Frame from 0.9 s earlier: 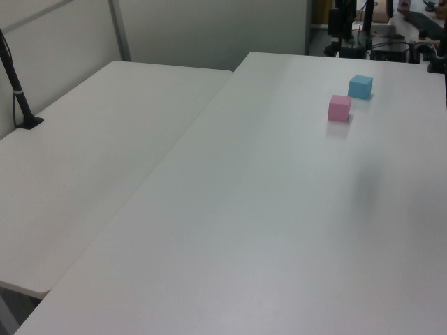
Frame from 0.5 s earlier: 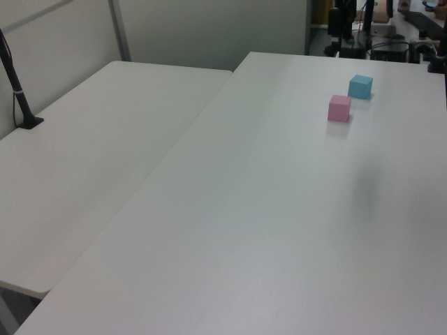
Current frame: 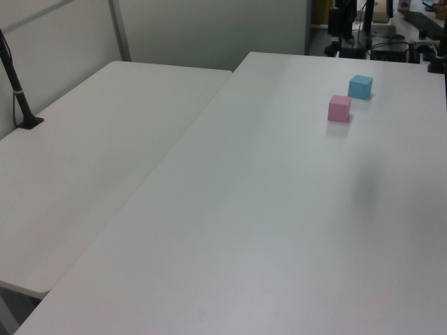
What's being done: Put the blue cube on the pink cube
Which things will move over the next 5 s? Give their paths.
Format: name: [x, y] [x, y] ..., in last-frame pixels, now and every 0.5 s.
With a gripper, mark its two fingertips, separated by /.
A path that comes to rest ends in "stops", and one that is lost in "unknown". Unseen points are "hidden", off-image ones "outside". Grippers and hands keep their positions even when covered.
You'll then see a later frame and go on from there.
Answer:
blue cube: [360, 87] [360, 87] [360, 87] [360, 87] [360, 87] [360, 87] [360, 87] [359, 84] [349, 77] [336, 85] [338, 88]
gripper: [347, 39]/[337, 51] [354, 31]/[342, 42] [368, 17]/[362, 28] [376, 32]/[369, 43] [370, 58]/[361, 70] [368, 74]/[357, 86] [369, 79]/[359, 91] [366, 82]/[359, 89] [352, 74]/[347, 81] [341, 85]/[336, 92] [344, 89]/[339, 96]

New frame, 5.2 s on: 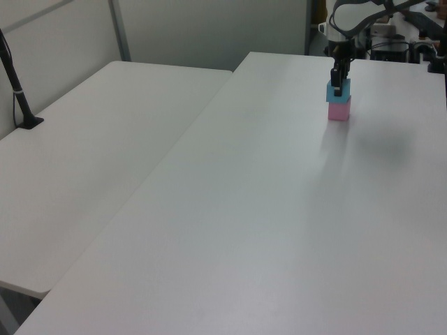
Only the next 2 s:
gripper: [343, 88]/[339, 96] [347, 81]/[340, 93] [354, 58]/[340, 69] [365, 22]/[345, 30] [361, 18]/[344, 28]

